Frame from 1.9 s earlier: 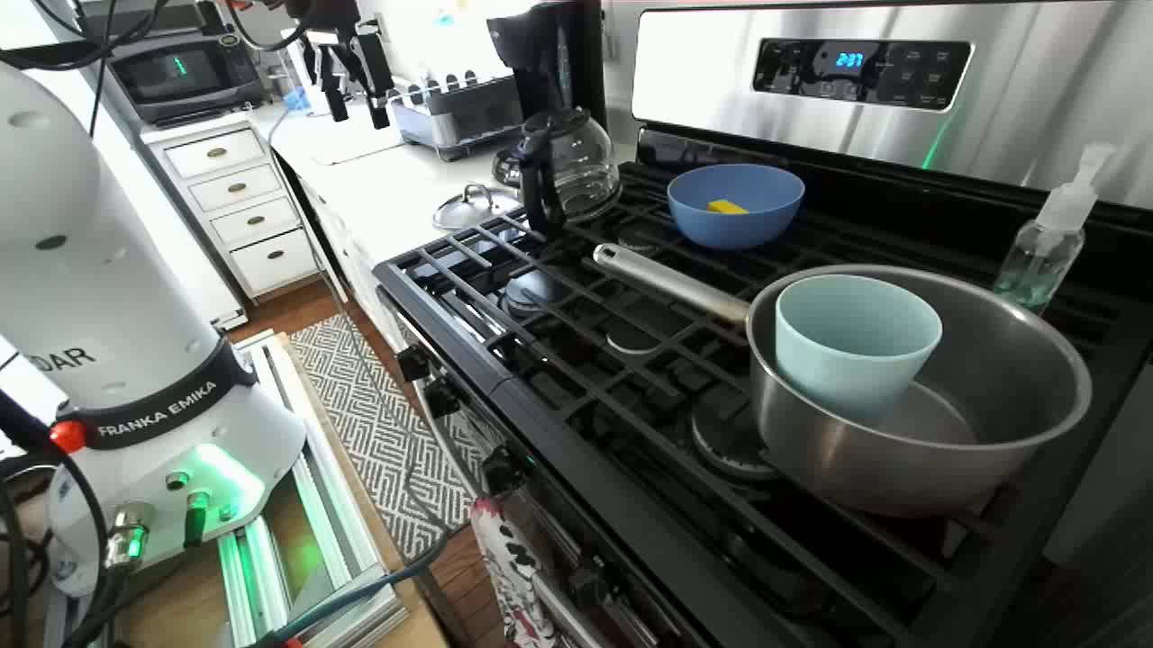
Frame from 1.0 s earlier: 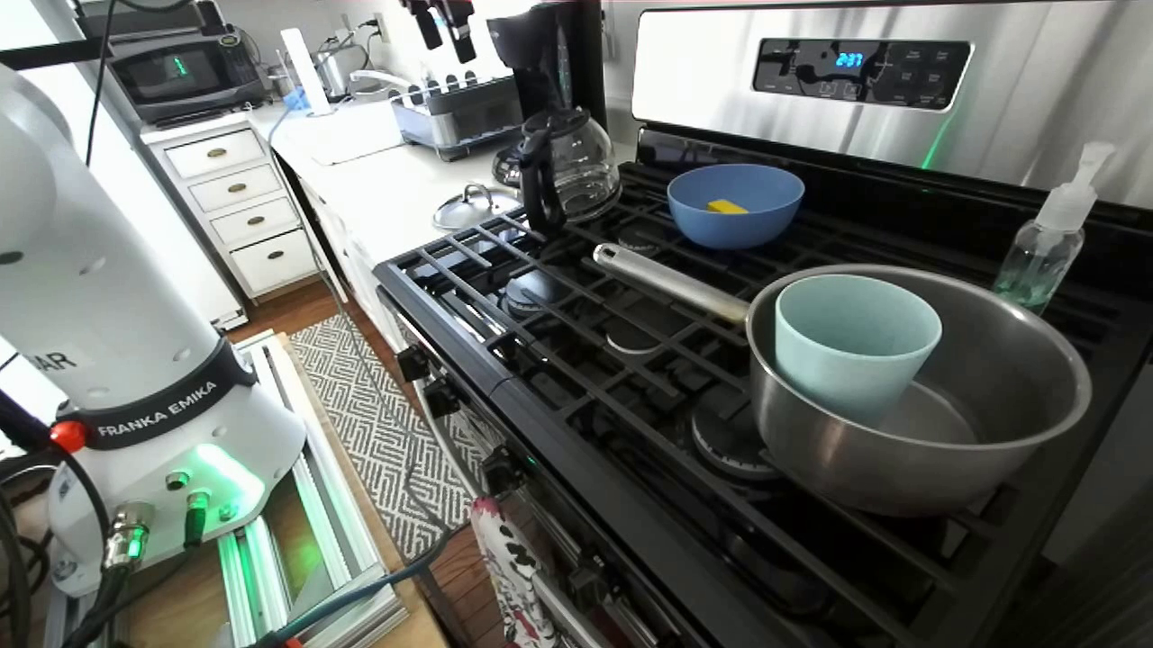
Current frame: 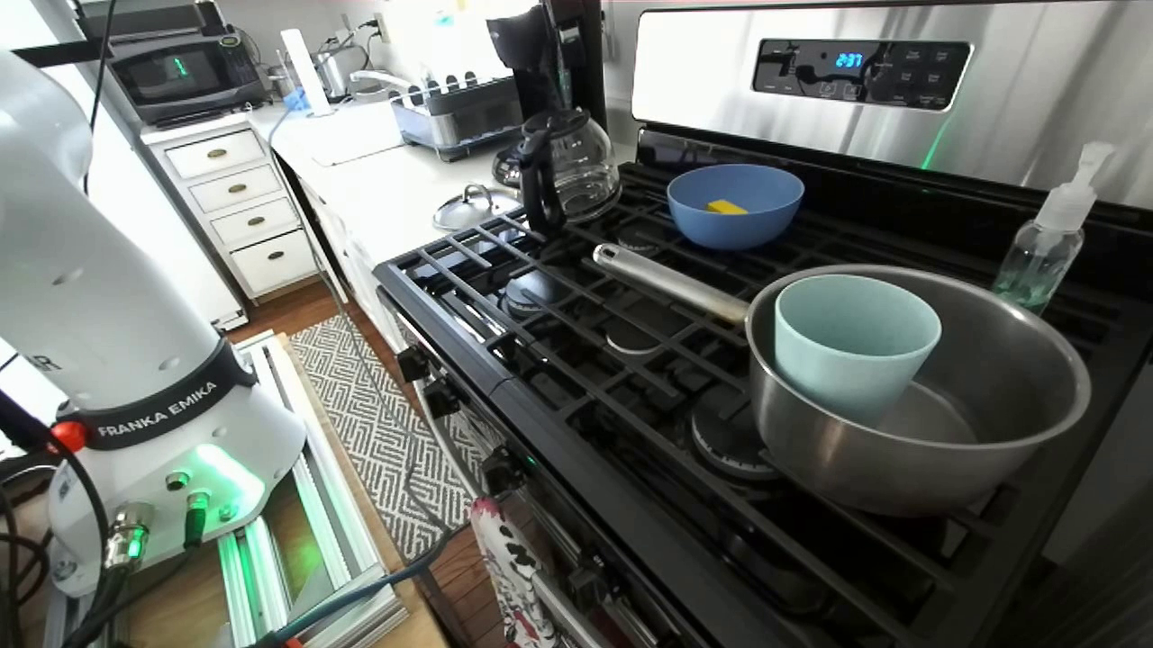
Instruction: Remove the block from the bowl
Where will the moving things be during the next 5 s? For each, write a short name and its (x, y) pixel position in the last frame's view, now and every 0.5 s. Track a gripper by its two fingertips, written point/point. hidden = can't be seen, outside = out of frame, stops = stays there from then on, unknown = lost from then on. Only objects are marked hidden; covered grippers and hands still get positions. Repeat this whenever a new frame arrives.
gripper: (577, 65)/(563, 41) (669, 82)/(657, 57) (680, 88)/(670, 63) (705, 133)/(705, 106) (734, 196)/(740, 170) (718, 219)/(730, 195) (709, 224)/(728, 200) (704, 227)/(728, 203) (705, 229)/(729, 204) (711, 236)/(743, 214) (716, 247)/(753, 226)

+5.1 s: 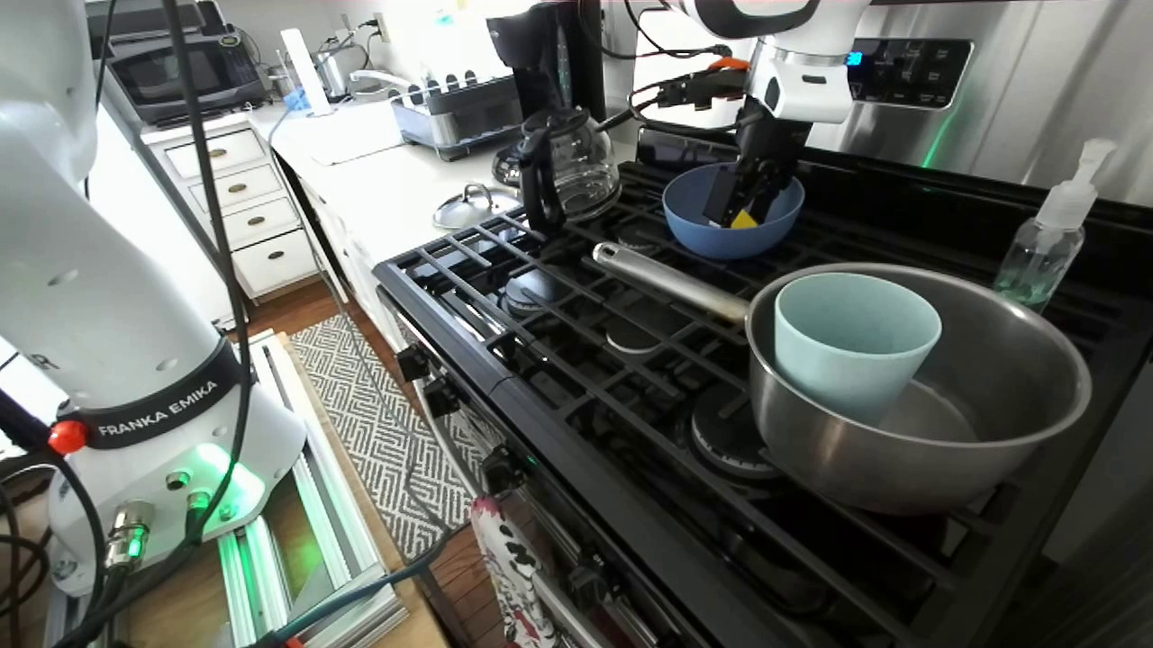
yellow block: (731, 225) (735, 228) (734, 230) (730, 230) (724, 229) (708, 209) (703, 183) (668, 180) (622, 186) (574, 198) (554, 228)
gripper: (716, 248)/(753, 227) (711, 251)/(751, 231) (717, 254)/(750, 239) (727, 252)/(741, 245) (720, 253)/(734, 246) (700, 229)/(713, 221) (695, 193)/(707, 185) (670, 218)/(682, 211) (633, 220)/(639, 210) (573, 211)/(571, 202) (564, 243)/(556, 236)

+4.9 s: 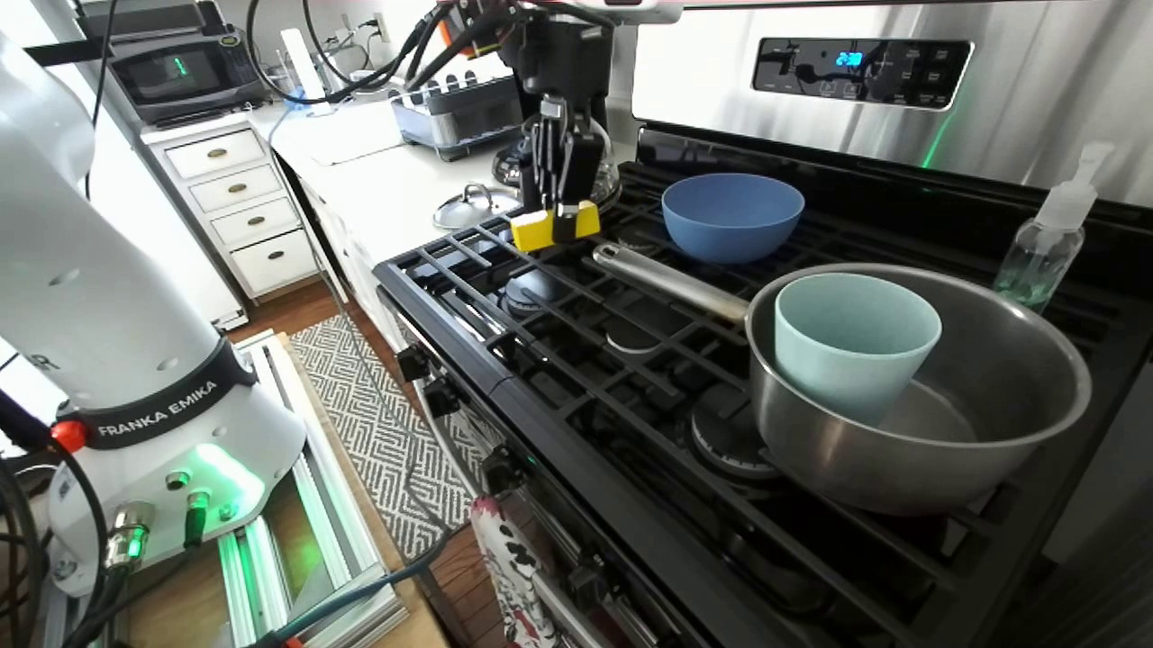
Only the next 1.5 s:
yellow block: (555, 227) (546, 240) (553, 270) (558, 286)
gripper: (564, 242)/(556, 235) (557, 254)/(545, 248) (568, 282)/(551, 277) (575, 294)/(558, 289)

